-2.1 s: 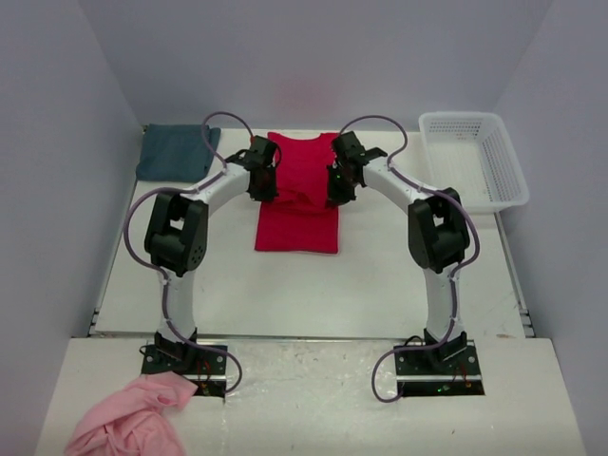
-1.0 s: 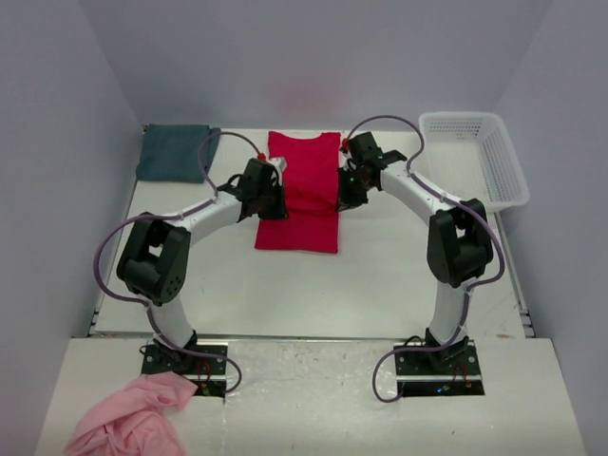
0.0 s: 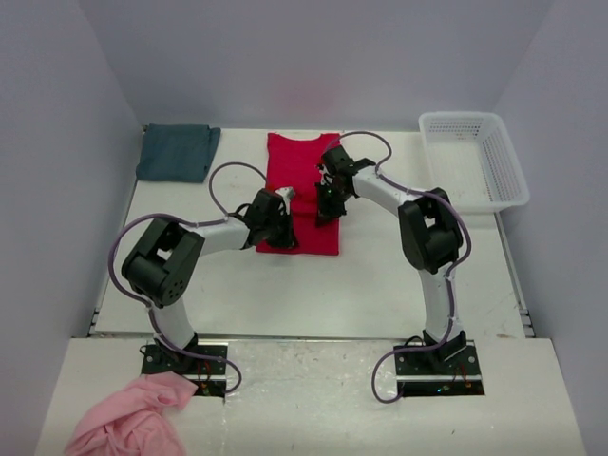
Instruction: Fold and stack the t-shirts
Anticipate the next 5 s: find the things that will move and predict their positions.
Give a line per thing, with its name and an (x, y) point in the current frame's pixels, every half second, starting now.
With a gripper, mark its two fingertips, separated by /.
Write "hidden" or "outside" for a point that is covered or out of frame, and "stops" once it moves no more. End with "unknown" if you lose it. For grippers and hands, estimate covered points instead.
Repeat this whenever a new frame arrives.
red t-shirt: (300, 196) (303, 206) (302, 211) (300, 215) stops
robot's left gripper: (298, 246)/(298, 246) (303, 260)/(303, 260) (301, 271)/(301, 271) (301, 218)/(301, 218) (281, 221)/(281, 221) (272, 223)/(272, 223) (263, 213)/(263, 213) (248, 224)/(250, 223) (251, 249)/(253, 249) (249, 252)/(251, 251) (243, 255)/(250, 253)
robot's right gripper: (316, 225)/(316, 225) (311, 219)/(311, 219) (324, 182)/(324, 182) (336, 239)/(336, 239) (326, 255)/(326, 255) (328, 272)/(328, 272) (330, 270)/(330, 270) (330, 273)/(345, 272) (332, 284)/(342, 287) (328, 279)/(338, 282) (337, 275)/(337, 275)

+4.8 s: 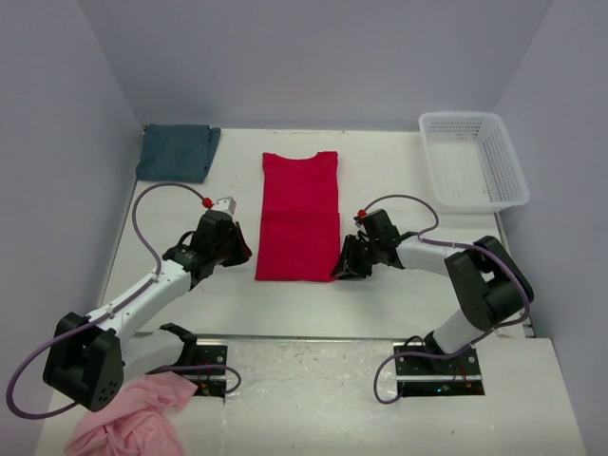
red t-shirt: (299, 219) (300, 218) (300, 218) (299, 219) (297, 226) (299, 242) (300, 253) (299, 244) (298, 228) (296, 216) (296, 214)
robot's left gripper: (247, 253)/(250, 252) (244, 269)/(256, 266) (254, 277)/(269, 273) (264, 275)/(264, 275) (262, 276)/(262, 276) (263, 289)/(263, 289) (254, 290)/(254, 290) (261, 250)/(261, 250) (255, 211)/(255, 211) (237, 177)/(253, 172) (281, 171)/(281, 171)
robot's right gripper: (332, 276)/(338, 278) (337, 275)/(337, 275) (337, 275)/(337, 275) (337, 275)/(337, 275) (336, 279)/(336, 279) (346, 292)/(346, 292) (347, 306)/(347, 306) (346, 255)/(346, 255) (333, 208)/(333, 208) (328, 168)/(345, 168) (324, 179)/(324, 179)

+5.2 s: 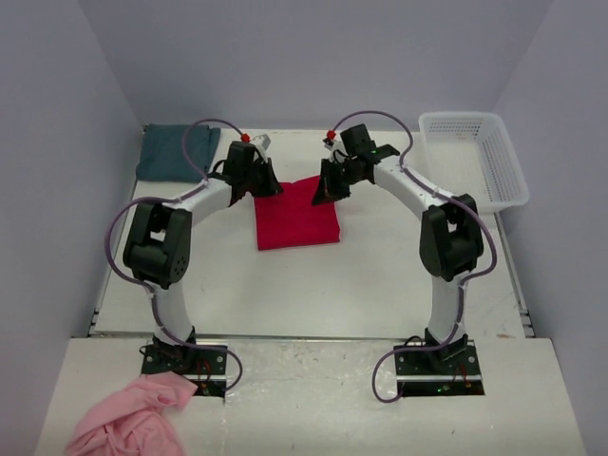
robot's left gripper: (283, 190)/(283, 190) (281, 184)/(281, 184) (282, 175)/(282, 175) (273, 163)/(273, 163) (277, 221)/(277, 221) (268, 240)/(268, 240) (256, 236)/(258, 236) (239, 214)/(255, 209) (244, 220)/(264, 212) (247, 217)/(266, 209) (250, 218)/(270, 211)
robot's right gripper: (313, 203)/(313, 203) (322, 231)/(322, 231) (325, 238)/(325, 238) (327, 224)/(327, 224) (321, 188)/(321, 188) (333, 206)/(333, 206) (339, 200)/(339, 200) (338, 180)/(338, 180) (332, 191)/(332, 191) (335, 197)/(335, 197) (340, 221)/(340, 221)

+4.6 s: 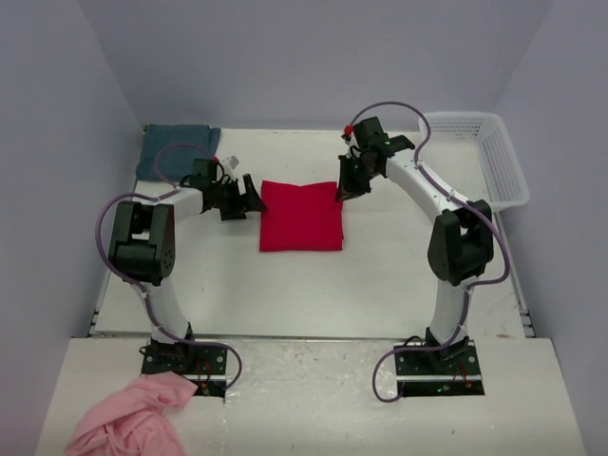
red t-shirt: (302, 217) (301, 217) (300, 218) (300, 218) (302, 219) (298, 214) (278, 193) (239, 153) (210, 135) (195, 132) (195, 130)
robot's left gripper: (247, 217)/(267, 210) (250, 219)/(269, 211) (250, 221)/(270, 213) (260, 219)/(279, 213) (285, 219)/(290, 218) (282, 217)/(283, 217) (260, 186)/(260, 186) (235, 138)/(236, 138) (210, 121)/(211, 121) (190, 117)/(191, 117) (191, 115)/(191, 115)
robot's right gripper: (337, 200)/(337, 200) (339, 223)/(339, 223) (336, 234)/(336, 234) (336, 234)/(336, 234) (335, 235)/(335, 235) (334, 236)/(334, 236) (314, 223)/(314, 223) (321, 256)/(321, 256) (324, 264)/(324, 264) (324, 269)/(324, 269) (324, 271)/(324, 271)

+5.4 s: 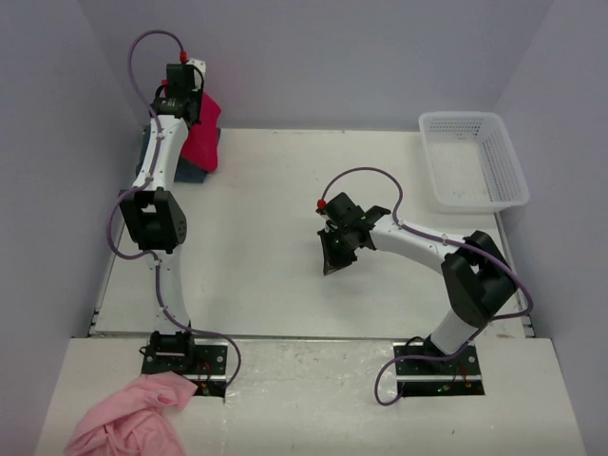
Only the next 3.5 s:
red t-shirt: (190, 130) (184, 133) (179, 140) (176, 143) (173, 142) (168, 145) stops
robot's left gripper: (185, 115)/(185, 116) (177, 119)/(178, 119) (168, 136)/(169, 136) (162, 133)/(163, 133) (143, 133)/(160, 134) (123, 102)/(149, 96) (181, 96)/(215, 89) (183, 169)/(218, 158)
robot's right gripper: (324, 273)/(324, 273) (325, 273)/(325, 273) (325, 276)/(325, 276) (324, 275)/(324, 275) (325, 279)/(325, 279) (323, 278)/(323, 278) (322, 257)/(324, 256) (329, 238)/(342, 235)

